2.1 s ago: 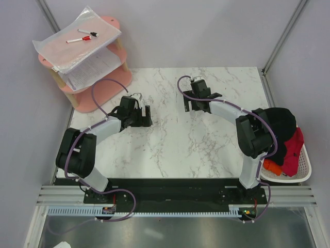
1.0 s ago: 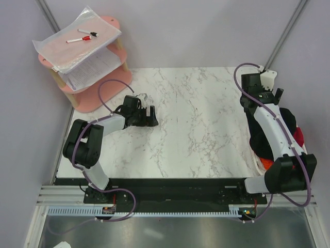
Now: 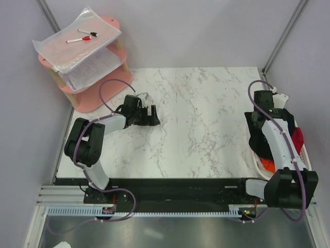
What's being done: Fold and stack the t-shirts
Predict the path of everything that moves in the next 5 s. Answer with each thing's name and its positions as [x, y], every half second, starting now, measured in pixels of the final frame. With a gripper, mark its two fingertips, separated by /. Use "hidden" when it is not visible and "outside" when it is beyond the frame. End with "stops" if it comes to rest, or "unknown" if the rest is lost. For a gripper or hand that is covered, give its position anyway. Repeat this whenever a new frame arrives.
black t-shirt with blue star print: [270, 132] [239, 126] [200, 119] [188, 117] [188, 117] [188, 117] [188, 117] [188, 117] [207, 101] [234, 81] [228, 83]
robot's left gripper: [146, 122]/[159, 123] [146, 114]/[159, 115] [141, 112]/[155, 113] [138, 114]/[153, 114] [140, 116]/[154, 116] [140, 116]/[154, 116] [139, 115]/[154, 116] [138, 116]/[153, 116] [136, 114]/[151, 114] [126, 107]/[142, 106] [126, 108]/[142, 107]
robot's right gripper: [266, 127]/[266, 127] [253, 105]/[253, 105] [179, 118]/[181, 118] [173, 132]/[187, 127] [200, 123]/[216, 123] [202, 112]/[217, 114] [196, 105]/[204, 107] [197, 105]/[197, 105] [212, 72]/[212, 72] [249, 42]/[249, 42] [203, 24]/[203, 24]

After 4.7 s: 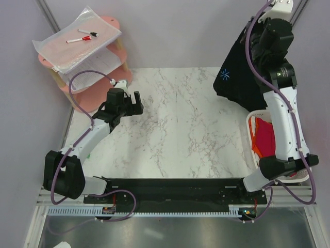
black t-shirt with blue star print: [245, 72] [215, 91] [198, 102] [193, 105] [192, 105] [192, 105] [182, 107] [174, 111] [174, 115] [174, 115] [174, 122]
robot's left gripper: [126, 108]/[142, 106] [125, 108]/[141, 106] [123, 109]/[139, 107] [137, 111]/[151, 110] [152, 102]/[166, 101] [162, 105]/[162, 105] [155, 89]/[155, 89] [152, 124]/[152, 124] [149, 137]/[149, 137] [149, 132]/[149, 132] [146, 133]/[146, 133]
robot's right gripper: [248, 24]/[248, 24] [175, 54]/[175, 54] [143, 127]/[149, 121] [196, 83]/[207, 82] [213, 94]/[225, 96] [215, 98]/[215, 98] [207, 94]/[207, 94] [200, 114]/[212, 115] [183, 95]/[193, 97] [185, 90]/[185, 90] [198, 105]/[198, 105]

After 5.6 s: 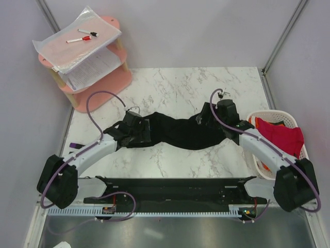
black t-shirt with blue star print: [174, 131] [174, 131] [174, 131] [174, 131] [175, 131] [172, 128] [171, 126] [172, 129] [173, 132] [173, 132] [166, 120]
robot's left gripper: [133, 138]/[149, 137] [132, 129]/[149, 128] [133, 129]/[150, 129] [133, 129]/[150, 129] [133, 130]/[149, 130] [134, 124]/[151, 125] [139, 114]/[155, 116] [138, 119]/[154, 120] [138, 119]/[154, 120] [139, 118]/[155, 120] [146, 106]/[146, 106]
robot's right gripper: [197, 119]/[211, 122] [183, 119]/[194, 120] [180, 118]/[184, 118] [181, 122]/[182, 122] [200, 113]/[210, 114] [201, 111]/[201, 111] [202, 105]/[202, 105] [213, 145]/[216, 146] [209, 124]/[226, 127] [211, 118]/[222, 120] [213, 108]/[213, 108]

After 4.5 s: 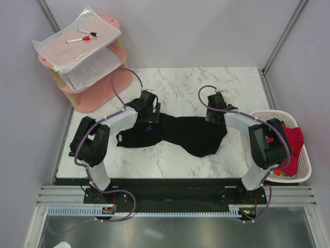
black t-shirt with blue star print: [173, 132] [166, 120] [173, 118] [177, 134] [171, 138] [171, 138] [170, 137] [170, 135] [172, 135] stops
robot's left gripper: [139, 118]/[155, 120] [146, 106]/[146, 106] [140, 110]/[140, 110] [148, 148]/[148, 148] [138, 127]/[156, 129] [141, 108]/[157, 110] [150, 107]/[164, 109] [157, 108]/[157, 108] [163, 118]/[163, 118] [150, 121]/[165, 124] [153, 116]/[165, 118]
robot's right gripper: [211, 118]/[222, 120] [213, 108]/[213, 108] [223, 110]/[223, 110] [215, 120]/[230, 124] [215, 117]/[231, 122] [222, 117]/[224, 118] [221, 110]/[221, 110] [220, 98]/[220, 98] [221, 99]/[221, 99] [220, 103]/[220, 103] [219, 104]/[219, 104]

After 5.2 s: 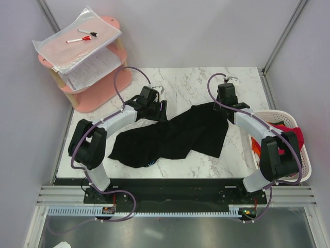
black t-shirt with blue star print: [173, 137] [173, 137] [168, 129] [163, 112] [163, 110] [165, 127] [171, 133] [176, 134] [177, 125] [176, 132] [177, 133]
robot's left gripper: [156, 118]/[166, 119] [162, 123]/[162, 123] [141, 89]/[141, 89] [124, 75]/[124, 75] [79, 82]/[79, 82] [62, 61]/[62, 61] [136, 70]/[136, 70] [135, 70]/[135, 70] [136, 87]/[136, 87] [135, 109]/[135, 109] [134, 115]/[134, 115]
robot's right gripper: [219, 104]/[219, 104] [218, 105]/[218, 105] [219, 98]/[219, 98] [224, 82]/[224, 82] [246, 85]/[246, 85] [267, 84]/[267, 84] [228, 89]/[228, 89] [223, 86]/[223, 86] [225, 88]/[225, 88] [224, 97]/[224, 97] [226, 103]/[226, 103]

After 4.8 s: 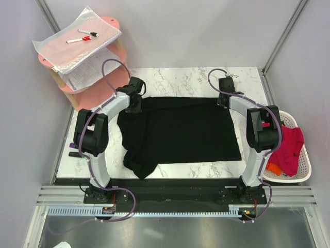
black t-shirt with blue star print: [176, 132] [178, 135] [178, 136] [178, 136] [178, 136] [180, 137] [182, 137] [183, 136] [183, 131] [182, 125] [182, 123]
robot's left gripper: [134, 113]/[134, 113] [135, 124]/[135, 124] [124, 116]/[140, 115] [134, 119]/[137, 119] [147, 129]/[147, 129] [143, 121]/[143, 121] [134, 135]/[134, 135] [134, 139]/[134, 139] [125, 125]/[125, 125] [128, 111]/[128, 111] [138, 129]/[138, 129]
robot's right gripper: [225, 103]/[225, 103] [227, 103]/[231, 104] [220, 102]/[235, 108] [216, 103]/[231, 108] [215, 103]/[230, 107] [214, 100]/[223, 102] [198, 108]/[198, 108] [195, 105]/[195, 105] [201, 98]/[201, 98] [201, 96]/[201, 96] [196, 97]/[196, 97]

